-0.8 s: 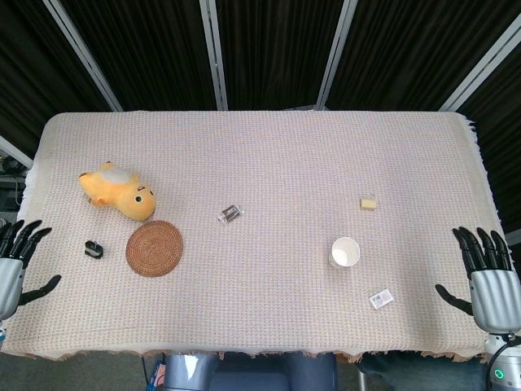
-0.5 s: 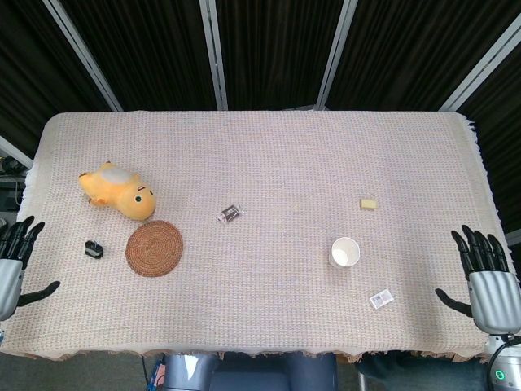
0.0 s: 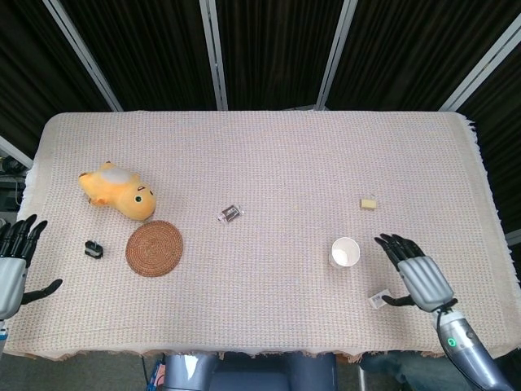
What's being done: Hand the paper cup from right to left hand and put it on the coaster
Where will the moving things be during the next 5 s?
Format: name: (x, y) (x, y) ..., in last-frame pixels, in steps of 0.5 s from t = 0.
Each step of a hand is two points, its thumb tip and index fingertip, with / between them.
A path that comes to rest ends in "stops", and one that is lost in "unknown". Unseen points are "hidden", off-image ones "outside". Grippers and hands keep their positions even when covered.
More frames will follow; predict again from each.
white paper cup: (344, 253) (344, 253) (325, 247) (296, 241) (254, 244) (246, 242) (246, 242) (246, 242) (246, 242) (244, 240) (209, 230)
left robot hand: (61, 281)/(46, 222) (56, 280)/(40, 221) (55, 278)/(38, 219) (52, 276)/(34, 217) (49, 273)/(29, 215) (52, 274)/(34, 216) (113, 269)/(116, 214) (188, 267)/(215, 219) (230, 262)/(259, 224) (239, 253)/(259, 222) (207, 241)/(223, 209)
right robot hand: (383, 297)/(375, 239) (357, 283)/(347, 228) (331, 265)/(321, 224) (297, 249)/(287, 220) (257, 258)/(242, 220) (281, 261)/(262, 210) (348, 269)/(339, 214) (400, 274)/(401, 218) (412, 271)/(417, 215) (417, 268)/(424, 211) (415, 270)/(421, 213)

